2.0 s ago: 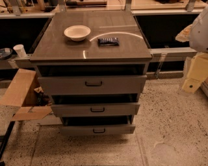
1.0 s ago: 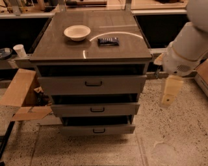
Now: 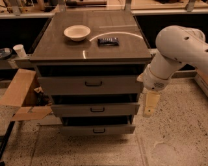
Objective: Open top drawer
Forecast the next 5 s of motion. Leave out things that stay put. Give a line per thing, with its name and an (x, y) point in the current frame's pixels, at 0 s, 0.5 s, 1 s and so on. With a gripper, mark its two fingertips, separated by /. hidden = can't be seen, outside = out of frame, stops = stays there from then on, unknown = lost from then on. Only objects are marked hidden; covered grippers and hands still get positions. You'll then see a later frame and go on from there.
robot gripper with yellow fingers: (137, 80)/(146, 116) (132, 76)/(142, 111) (127, 72)/(135, 104) (126, 72)/(134, 104) (127, 70)/(132, 101) (126, 70)/(130, 98) (123, 73)/(126, 97) (122, 75)/(124, 93) (121, 77)/(123, 89) (121, 78)/(122, 86) (121, 77)/(122, 85)

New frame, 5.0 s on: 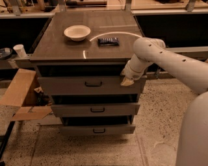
gray top drawer: (92, 80) (92, 80) (92, 80) (92, 80) (92, 80) (92, 80) (92, 80) (92, 80) (92, 80) (92, 82) (92, 87)
robot gripper with yellow fingers: (121, 77)/(122, 85) (121, 77)/(122, 84) (120, 77)/(121, 83) (120, 77)/(121, 83) (120, 77)/(121, 82) (120, 75)/(124, 90) (121, 68)/(127, 97) (119, 70)/(127, 99) (119, 74)/(124, 98) (119, 78)/(122, 95) (119, 89)/(122, 96)

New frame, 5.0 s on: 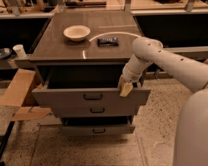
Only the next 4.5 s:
gray top drawer: (92, 87) (91, 88) (92, 89) (92, 89) (92, 89) (92, 89) (92, 90) (92, 94) (91, 100) (91, 99)
robot gripper with yellow fingers: (119, 89)/(122, 96) (119, 90)/(122, 98) (119, 92)/(123, 100) (119, 92)/(122, 99) (118, 87)/(124, 104) (118, 85)/(127, 112) (121, 93)/(132, 120) (123, 100)/(130, 118) (125, 109)/(129, 117) (123, 104)/(130, 118)

